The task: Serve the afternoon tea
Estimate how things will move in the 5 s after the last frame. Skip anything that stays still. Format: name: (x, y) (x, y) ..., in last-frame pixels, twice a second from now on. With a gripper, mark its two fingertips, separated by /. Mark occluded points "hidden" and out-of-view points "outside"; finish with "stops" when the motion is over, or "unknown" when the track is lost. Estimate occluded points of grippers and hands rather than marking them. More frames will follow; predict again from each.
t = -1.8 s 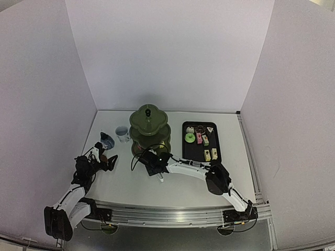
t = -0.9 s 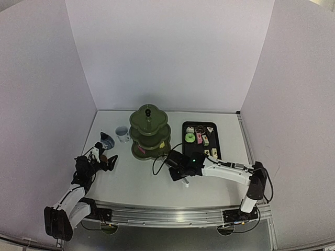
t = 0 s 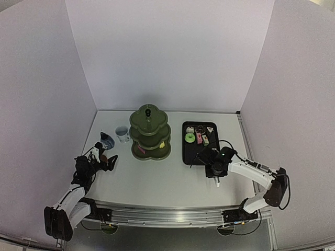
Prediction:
metal serving tongs: (213, 171) (211, 168) (211, 168) (199, 163) (176, 162) (166, 162) (166, 161) (167, 161) (170, 162) (184, 164) (197, 147)
yellow cake slice: hidden hidden hidden (181, 145) (162, 151) (153, 153) (153, 152) stops
right gripper: (207, 170)/(217, 168) (206, 168)/(216, 166) (206, 167)/(215, 166) (195, 163)/(203, 161) (172, 162)/(177, 158) (161, 162)/(167, 157) (160, 162)/(166, 156) (161, 162)/(168, 156) (165, 162)/(172, 156) (179, 164)/(186, 158) (193, 147)/(202, 144)

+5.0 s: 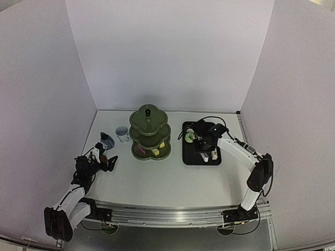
metal serving tongs: (198, 146) (199, 140) (198, 141) (197, 142) (198, 143) (199, 138) (186, 135) (179, 137) (175, 141) (175, 141) (179, 138)
green donut: (190, 138) (190, 138) (190, 137) (189, 135) (190, 135) (189, 126) (173, 123) (166, 125) (163, 128) (160, 129) (159, 129)
right gripper: (194, 146)/(203, 143) (197, 140)/(205, 137) (196, 141)/(203, 138) (194, 141)/(201, 138) (195, 140)/(201, 138) (196, 136)/(203, 133) (184, 137)/(191, 134) (178, 139)/(184, 135) (174, 141)/(180, 137) (172, 142)/(179, 137) (175, 141)/(183, 137)

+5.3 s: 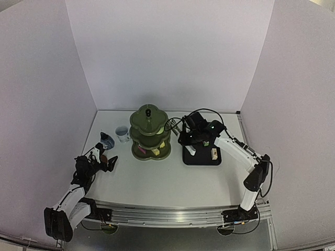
metal serving tongs: (182, 136) (193, 141) (205, 146) (210, 149) (211, 149) (207, 148) (179, 160) (159, 156) (156, 150) (158, 151) (162, 151)
green layered cake slice: (205, 140) (205, 140) (205, 140) (205, 140) (206, 138) (197, 134) (162, 143) (142, 141) (141, 135) stops
left gripper: (101, 143)/(118, 156) (101, 143)/(118, 156) (101, 143)/(118, 156) (101, 143)/(118, 156) (101, 143)/(118, 156) (100, 143)/(118, 155) (96, 141)/(116, 153) (89, 140)/(112, 151) stops
right gripper: (178, 140)/(187, 136) (190, 144)/(198, 141) (201, 149)/(210, 146) (206, 150)/(214, 148) (208, 149)/(215, 147) (204, 151)/(210, 149) (178, 163)/(183, 158) (157, 160)/(163, 155) (154, 152)/(160, 147) (157, 153)/(163, 148) (161, 154)/(167, 149)

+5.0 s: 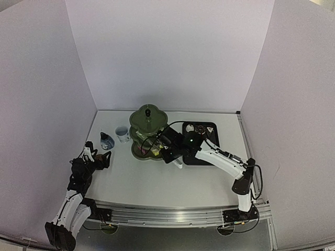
metal serving tongs: (162, 151) (184, 152) (203, 151) (203, 148) (203, 149) (197, 150) (188, 148) (179, 146) (176, 144) (174, 145) (169, 150)
yellow cake slice: (155, 152) (155, 152) (155, 152) (155, 152) (155, 152) (155, 152) (155, 152) (155, 151) (155, 150) (154, 151) (148, 151)
pink cake slice: hidden hidden hidden (199, 138) (199, 138) (185, 134) (174, 134) (165, 133) (162, 131) (160, 131) (153, 136)
right gripper: (161, 154)/(167, 149) (181, 155)/(188, 151) (198, 153)/(207, 151) (198, 149)/(207, 148) (199, 150)/(206, 148) (195, 152)/(201, 149) (186, 150)/(191, 146) (177, 148)/(183, 143) (174, 146)/(180, 142) (172, 147)/(177, 143) (167, 151)/(173, 146)

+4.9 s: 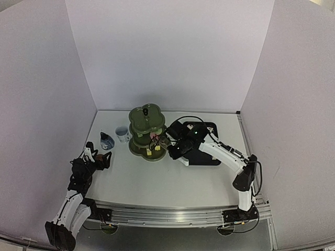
metal serving tongs: (170, 150) (164, 149) (159, 148) (159, 148) (163, 148) (179, 152) (203, 147) (207, 135) (204, 135) stops
pink cake slice: (154, 136) (148, 136) (144, 135) stops
right gripper: (168, 151)/(173, 146) (162, 151)/(167, 146) (156, 151)/(161, 146) (156, 151)/(162, 145) (160, 151)/(167, 145) (176, 155)/(183, 149) (200, 150)/(208, 146) (203, 136)/(211, 134) (201, 134)/(209, 133) stops

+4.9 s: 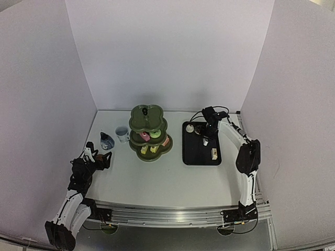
metal serving tongs: (202, 135) (202, 135) (201, 136) (203, 134) (196, 127) (176, 127) (172, 129) (170, 131) (169, 130) (172, 127) (186, 130)
chocolate donut: (199, 130) (199, 130) (199, 131) (199, 127) (189, 116) (166, 115) (161, 118) hidden hidden hidden hidden
right gripper: (200, 134)/(207, 132) (200, 134)/(207, 133) (200, 135)/(206, 133) (202, 133)/(207, 131) (195, 128)/(201, 125) (175, 129)/(180, 125) (169, 131)/(175, 128) (167, 133)/(173, 129) (167, 133)/(174, 129) (169, 130)/(177, 126) (182, 133)/(191, 131)

